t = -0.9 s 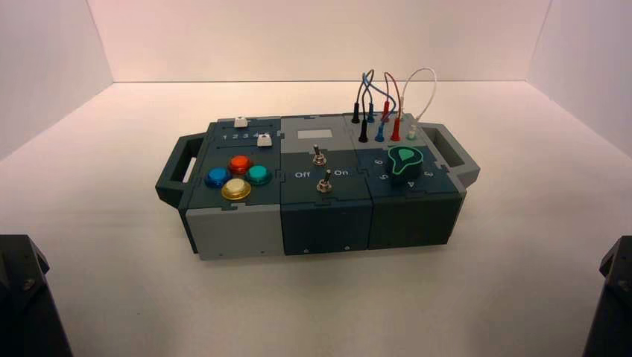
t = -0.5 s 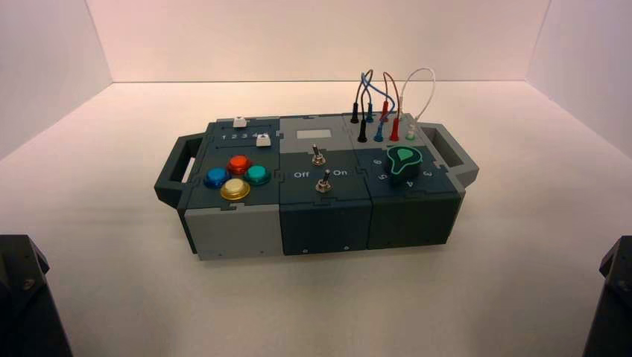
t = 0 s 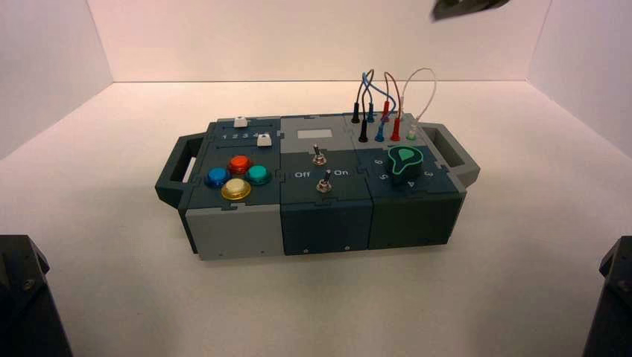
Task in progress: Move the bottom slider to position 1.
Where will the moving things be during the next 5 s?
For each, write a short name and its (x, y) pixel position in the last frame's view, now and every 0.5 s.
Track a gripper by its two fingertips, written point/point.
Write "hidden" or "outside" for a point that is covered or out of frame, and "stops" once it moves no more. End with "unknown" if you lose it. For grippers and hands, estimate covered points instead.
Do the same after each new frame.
white slider knob: (264, 140) (264, 140) (264, 140) (264, 140) (264, 140) (264, 140) (257, 140) (244, 141) (230, 141) (226, 141) (222, 141)
robot's left gripper: outside outside (119, 9)/(119, 9) (126, 26)/(126, 26) (163, 36)/(163, 36) (165, 49)/(166, 49) (164, 52)/(164, 52) (161, 53)/(161, 53) (153, 54)/(153, 54) (148, 50)/(148, 50) (145, 51)/(145, 51)
robot's right gripper: (454, 10)/(454, 10) (378, 72)/(379, 71) (315, 94)/(315, 94) (306, 119)/(306, 119) (294, 124)/(295, 124) (280, 132)/(280, 132) (268, 135)/(268, 135) (257, 137)/(258, 137) (239, 144)/(240, 144) (236, 144)/(236, 144) (229, 144)/(229, 144)

